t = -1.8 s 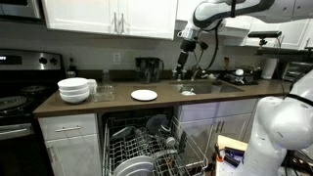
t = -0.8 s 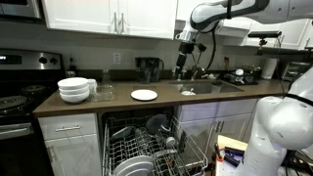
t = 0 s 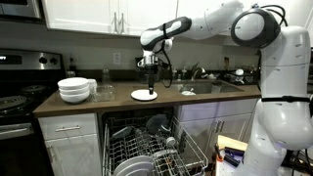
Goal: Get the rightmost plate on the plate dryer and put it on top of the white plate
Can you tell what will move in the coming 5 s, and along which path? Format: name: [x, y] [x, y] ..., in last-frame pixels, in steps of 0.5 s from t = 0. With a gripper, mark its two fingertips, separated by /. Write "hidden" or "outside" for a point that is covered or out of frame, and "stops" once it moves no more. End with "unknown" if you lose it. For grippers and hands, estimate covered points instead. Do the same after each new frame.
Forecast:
gripper: [152, 94]/[151, 95] [140, 99]/[139, 101] [138, 100]/[137, 103] [133, 108]/[132, 113] [123, 120]/[122, 129] [123, 126]/[122, 135] [121, 133]/[121, 144] [115, 142]/[117, 154] [119, 147]/[121, 159] stops

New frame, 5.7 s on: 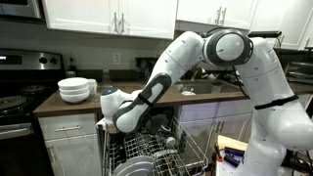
white plate: [133, 168] [133, 168] [133, 166] [133, 165] [133, 162] [131, 158] [133, 155] [134, 150] [136, 143] [136, 140] [137, 138]
gripper: [120, 149]/[123, 161] [124, 150]/[127, 162] [127, 155]/[129, 162] [129, 160]/[129, 161] [130, 156]/[130, 157] [129, 151]/[129, 152] [130, 149]/[130, 150] [131, 143]/[131, 144] [133, 136]/[133, 137] [133, 139]/[133, 140] [132, 140]/[132, 141]

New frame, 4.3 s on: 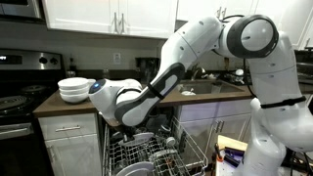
white plate: [136, 139] [136, 140] [137, 132] hidden hidden hidden hidden hidden hidden [148, 101] [147, 95]
gripper: [133, 138]/[133, 139] [133, 140]/[133, 141] [132, 135]/[132, 136] [136, 121]/[136, 122] [138, 109]/[138, 111] [138, 103]/[138, 104] [139, 104]/[139, 105] [141, 104]/[141, 105] [143, 98]/[143, 99] [144, 93]/[143, 94] [144, 92]/[144, 92]

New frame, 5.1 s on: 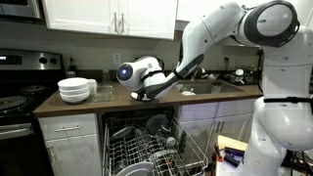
gripper: [145, 91]/[144, 92] [146, 91]/[145, 92] [145, 94]/[145, 95] [143, 93]/[143, 94] [142, 93]/[142, 93] [141, 93]/[141, 93] [141, 92]/[140, 94] [141, 94]/[140, 97] [140, 94]/[139, 98] [139, 94]/[138, 99] [137, 92]/[136, 97]

